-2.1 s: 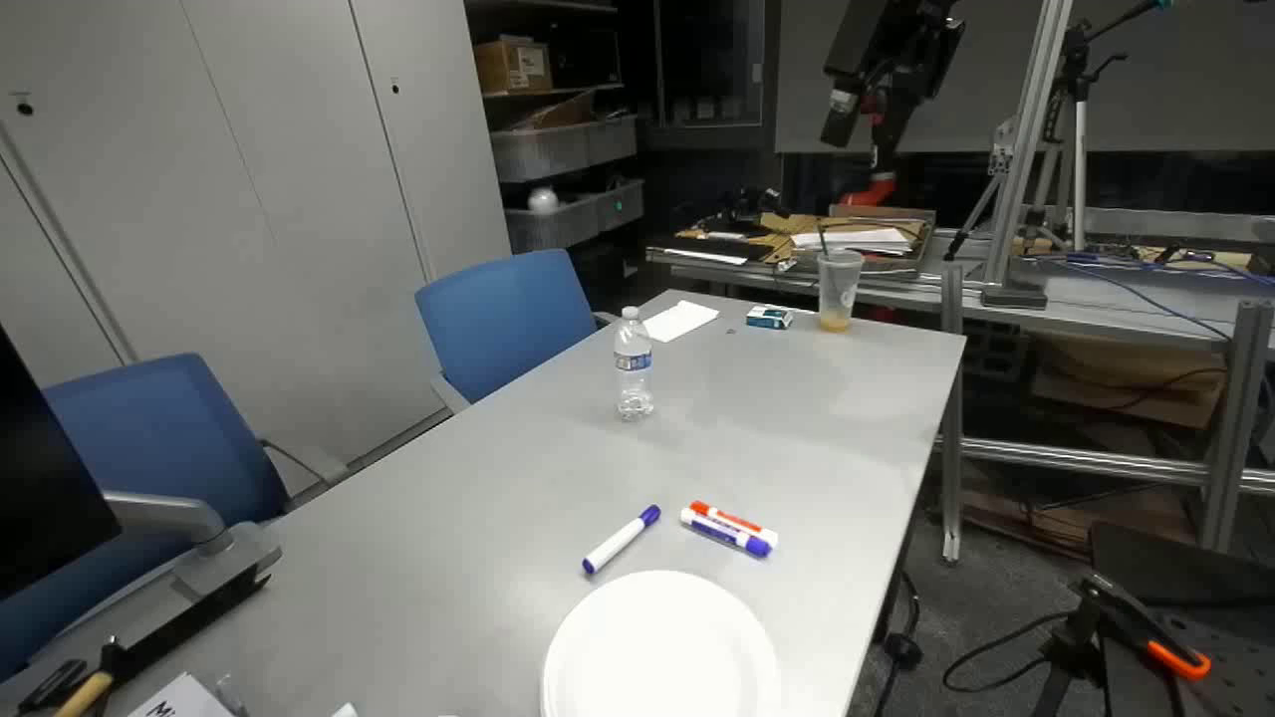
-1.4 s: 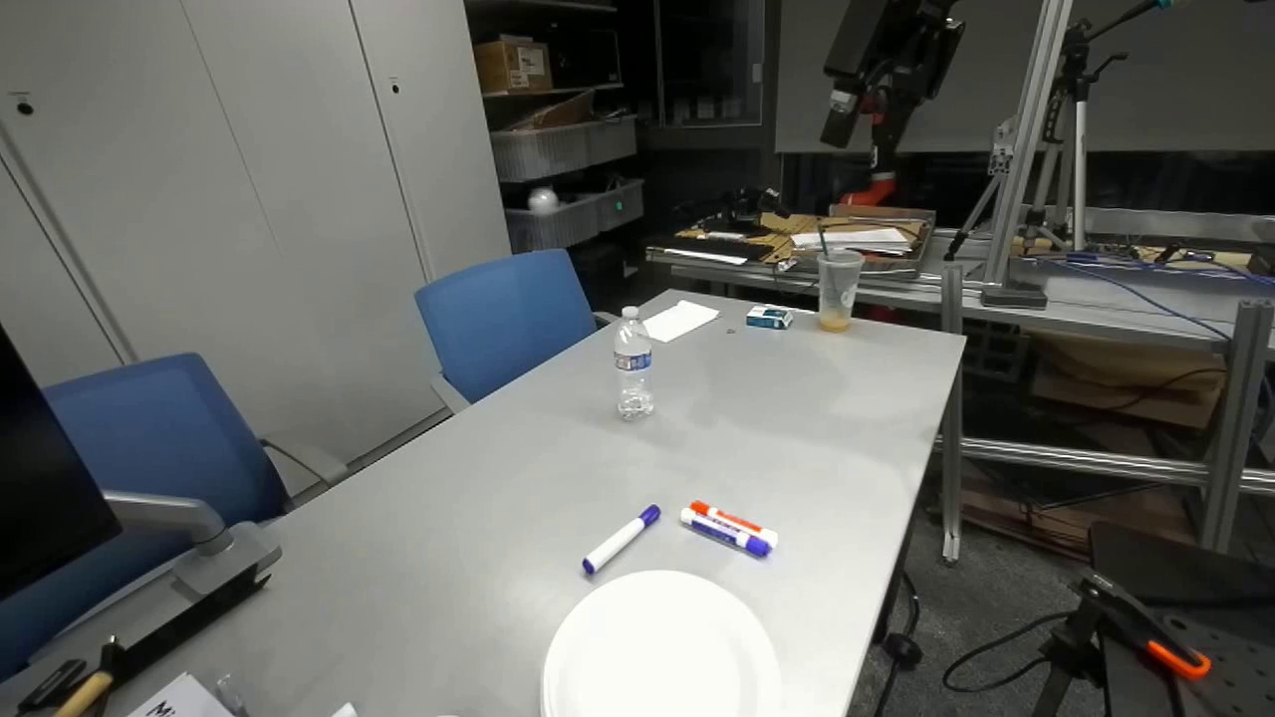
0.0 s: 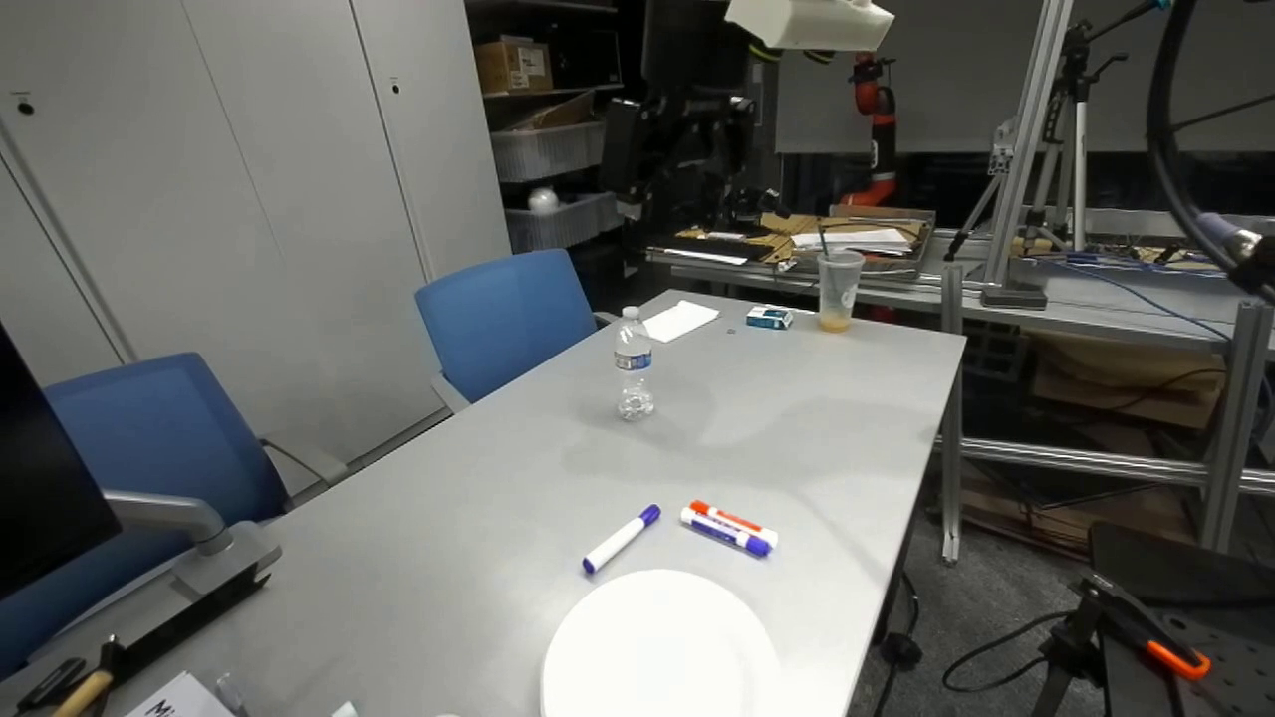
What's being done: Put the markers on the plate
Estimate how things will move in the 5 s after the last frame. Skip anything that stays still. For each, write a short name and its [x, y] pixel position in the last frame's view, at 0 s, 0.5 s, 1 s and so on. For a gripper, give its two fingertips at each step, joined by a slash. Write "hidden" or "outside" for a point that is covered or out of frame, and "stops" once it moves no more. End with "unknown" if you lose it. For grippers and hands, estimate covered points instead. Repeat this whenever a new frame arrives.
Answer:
gripper: [706, 223]/[640, 244] [703, 220]/[637, 240] [751, 284]/[692, 309] [774, 362]/[719, 393] [773, 363]/[719, 394] [783, 423]/[734, 462] [769, 474]/[731, 518] [762, 500]/[730, 545] [747, 515]/[719, 553] [733, 524]/[719, 542] [721, 511]/[707, 529]

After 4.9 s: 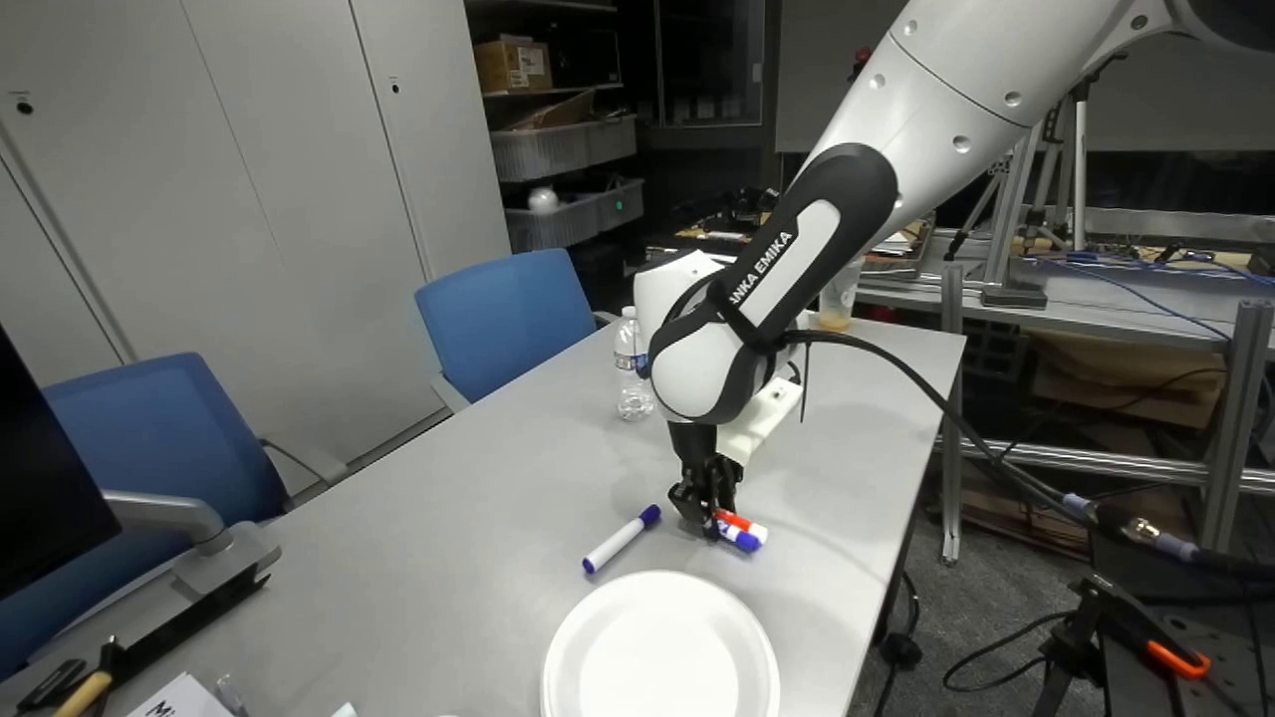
red marker: [725, 518] [687, 512] [673, 553] [666, 611] [656, 646] [651, 655] stops
blue marker: [717, 528] [679, 524] [665, 565] [659, 625] [652, 663] [649, 675] stops
gripper: [730, 517]/[715, 535] [682, 495]/[667, 513] [669, 546]/[654, 570] [664, 620]/[651, 650] [668, 618]/[644, 671] [663, 569]/[631, 637] [663, 510]/[663, 565] [655, 494]/[666, 542] [645, 497]/[657, 542] [620, 509]/[641, 556] [627, 521]/[654, 565]

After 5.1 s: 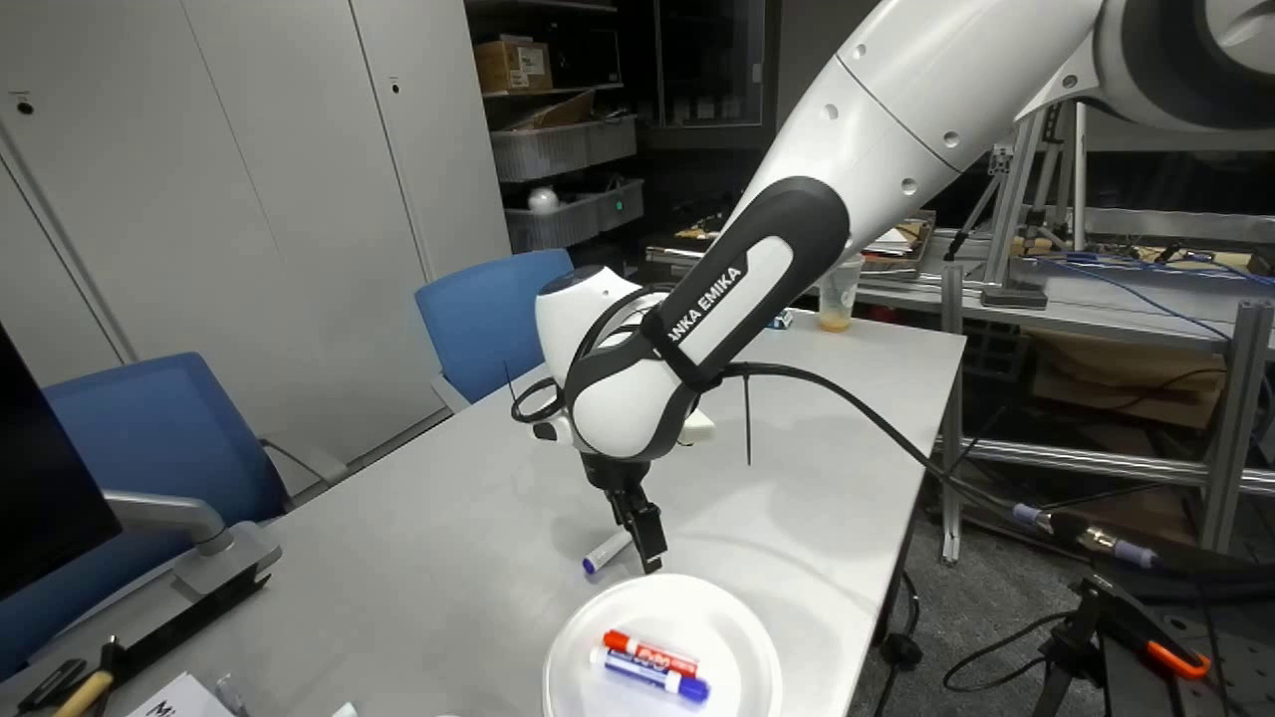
red marker: [651, 655] [670, 624] [670, 677] [669, 693] [671, 665] [671, 644] stops
blue marker: [649, 675] [672, 643] [671, 694] [672, 711] [674, 697] [675, 671] stops
white marker with purple cap: [622, 540] [622, 540] [622, 540] [620, 537] [615, 525] [615, 515] [636, 562] [658, 622] [675, 672] [689, 711] [686, 698]
white plate: [661, 669] [684, 665] stops
gripper: [626, 521]/[654, 566] [616, 521]/[646, 565] [609, 507]/[638, 551] [619, 526]/[635, 551] [618, 526]/[625, 536] [615, 501]/[620, 513] [636, 556]/[640, 570] [673, 632]/[675, 650] [688, 677]/[691, 697] [683, 655]/[692, 715] [671, 592]/[684, 674]

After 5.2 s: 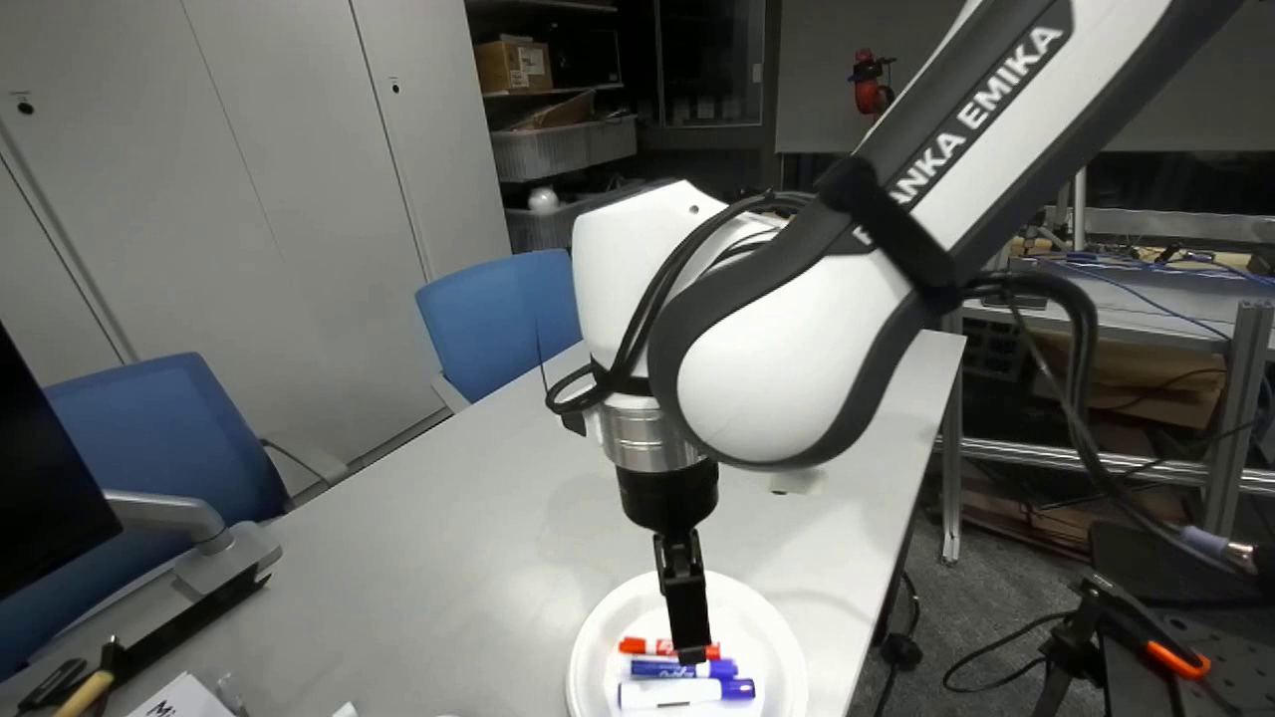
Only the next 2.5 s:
gripper: [679, 573]/[693, 654] [696, 512]/[706, 595] [747, 458]/[759, 534] stops

